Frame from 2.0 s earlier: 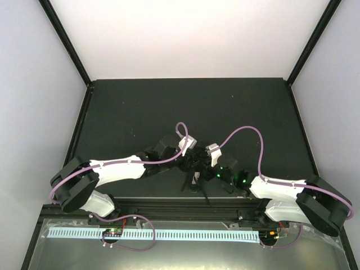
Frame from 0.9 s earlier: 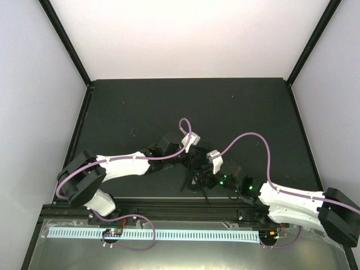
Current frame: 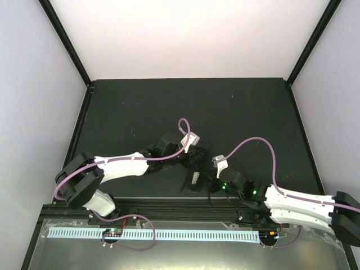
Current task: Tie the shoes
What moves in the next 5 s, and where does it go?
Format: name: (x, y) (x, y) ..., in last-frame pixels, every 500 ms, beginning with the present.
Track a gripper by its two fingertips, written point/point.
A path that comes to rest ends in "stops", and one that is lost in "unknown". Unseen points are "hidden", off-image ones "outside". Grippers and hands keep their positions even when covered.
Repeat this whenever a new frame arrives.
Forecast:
left gripper: (201, 161)/(200, 163) (202, 163)/(195, 171) (195, 173)/(186, 182) (193, 170)/(185, 179) (195, 167)/(190, 173) (195, 167)/(193, 170) (196, 165)/(194, 167) (195, 165)/(193, 167) (195, 164)/(194, 166) (196, 164)/(194, 168) (195, 162)/(191, 169)
right gripper: (207, 179)/(209, 177) (215, 163)/(217, 162) (209, 164)/(210, 161) (208, 166)/(209, 164) (208, 167)/(209, 164) (208, 167)/(209, 165) (203, 165)/(205, 162) (201, 167)/(203, 163) (201, 168)/(202, 165) stops

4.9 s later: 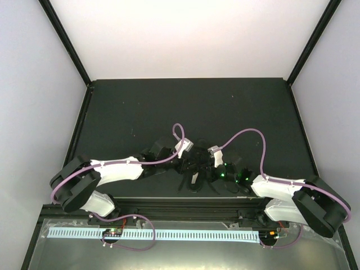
left gripper: (196, 163)/(192, 170) (194, 160)/(190, 169) (195, 162)/(192, 169) (196, 163)/(194, 167) (196, 164)/(195, 166) (196, 163)/(195, 165) (196, 162)/(194, 165) (195, 162)/(194, 164) (195, 162)/(194, 164) (193, 161)/(192, 163) (189, 160)/(188, 163)
right gripper: (200, 169)/(202, 166) (200, 169)/(202, 166) (200, 169)/(202, 166) (200, 169)/(202, 166) (200, 169)/(202, 166) (200, 171)/(204, 165) (196, 171)/(201, 164) (188, 168)/(193, 163) (188, 166)/(190, 164) (197, 167)/(198, 165) (209, 167)/(211, 165)

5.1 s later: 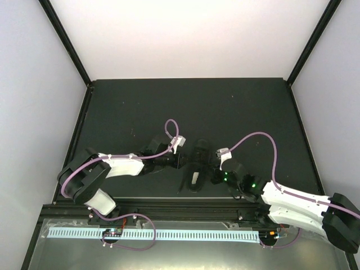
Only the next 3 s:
left gripper: (188, 160)/(187, 163) (182, 159)/(182, 161) (178, 158)/(177, 160) (175, 156)/(175, 158) (172, 146)/(171, 150) (137, 130)/(138, 140) (117, 133)/(123, 148)
right gripper: (211, 167)/(213, 165) (214, 166)/(215, 164) (216, 166)/(217, 165) (217, 167)/(218, 164) (216, 158)/(217, 151) (240, 146)/(245, 134) (254, 148)/(263, 133)

